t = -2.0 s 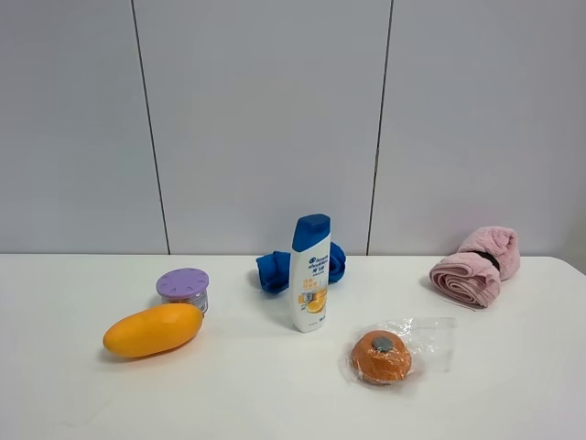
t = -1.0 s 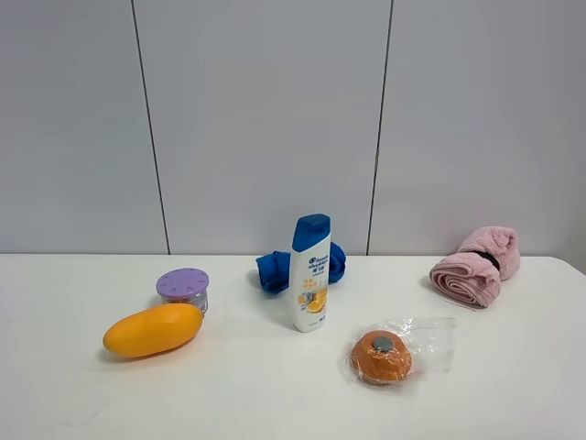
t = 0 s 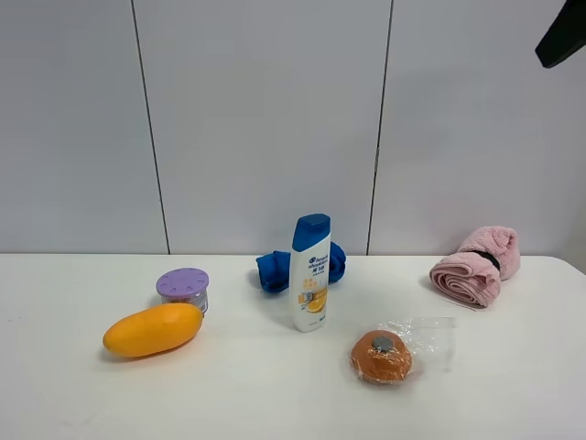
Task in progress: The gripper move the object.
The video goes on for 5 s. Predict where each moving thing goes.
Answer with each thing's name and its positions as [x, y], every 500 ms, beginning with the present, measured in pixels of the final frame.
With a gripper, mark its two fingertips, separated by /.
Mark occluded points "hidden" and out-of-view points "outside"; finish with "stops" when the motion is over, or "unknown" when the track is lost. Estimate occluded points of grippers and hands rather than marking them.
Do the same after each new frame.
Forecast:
rolled pink towel with black band: [476, 266] [476, 266] [476, 266] [476, 266] [475, 267] [469, 266] [471, 267] [477, 254] [418, 145] [285, 71] [209, 199]
black robot gripper: [544, 64]/[584, 78] [520, 133]/[584, 145] [485, 196]/[558, 211] [459, 231]/[524, 255] [448, 248]/[506, 279] [433, 250]/[491, 279] [445, 254]/[492, 276] [454, 245]/[495, 263] [395, 156]/[429, 158] [275, 102]/[298, 95] [217, 234]/[230, 216]

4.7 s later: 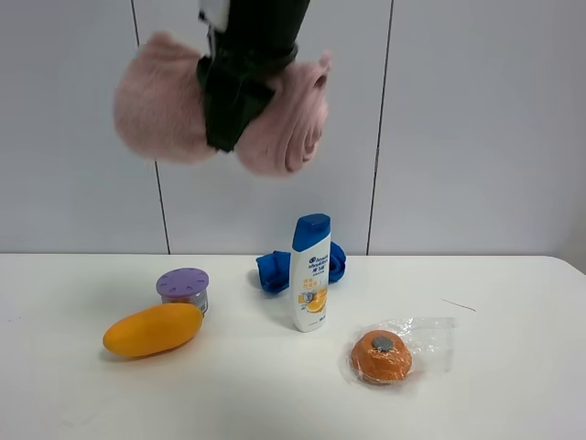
rolled pink towel with black band: [220, 108] [201, 270] [193, 352] [193, 364] [203, 363] [208, 364] stops
black robot gripper: [221, 149]/[238, 134] [214, 300]/[223, 280] [211, 379]/[216, 356] [211, 395]/[217, 370] [206, 379]/[220, 353] [226, 224]/[250, 195] [249, 79]/[279, 49] outside outside [504, 72]/[584, 38] outside

